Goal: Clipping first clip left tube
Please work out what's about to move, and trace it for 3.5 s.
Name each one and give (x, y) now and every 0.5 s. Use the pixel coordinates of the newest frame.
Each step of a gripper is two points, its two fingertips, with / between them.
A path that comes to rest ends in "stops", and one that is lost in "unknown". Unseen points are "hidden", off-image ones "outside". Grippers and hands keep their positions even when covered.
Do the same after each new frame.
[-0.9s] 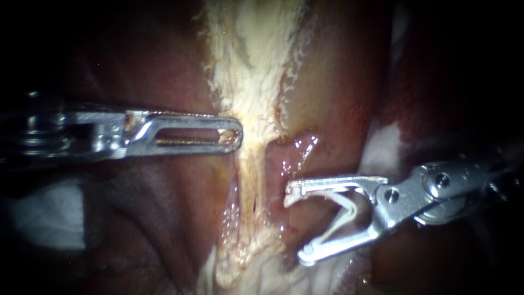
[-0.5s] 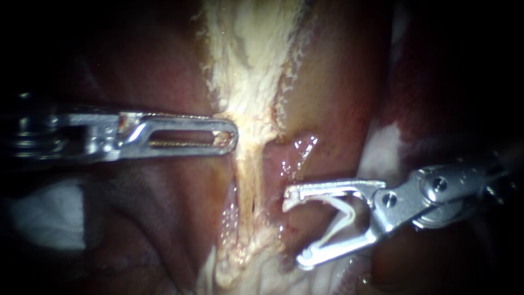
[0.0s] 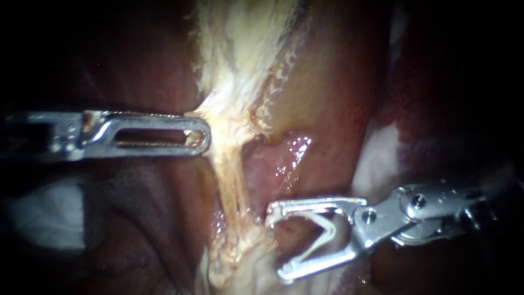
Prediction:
white surgical clip: (309, 234) (272, 222) (257, 222) (258, 215) (248, 216) (242, 226) (233, 238) (227, 244)
pale gallbladder with ducts: (242, 80) (241, 82) (238, 83) (235, 86) stops
left gripper: (210, 138)/(206, 131) (206, 141)/(202, 134) (203, 144)/(199, 137) (200, 150)/(196, 144) stops
right gripper: (269, 209)/(281, 277) (237, 199)/(243, 260) (224, 203)/(230, 259) (228, 193)/(231, 249) (225, 192)/(218, 247) (224, 202)/(212, 259) (207, 219)/(205, 270) (195, 231)/(201, 276)

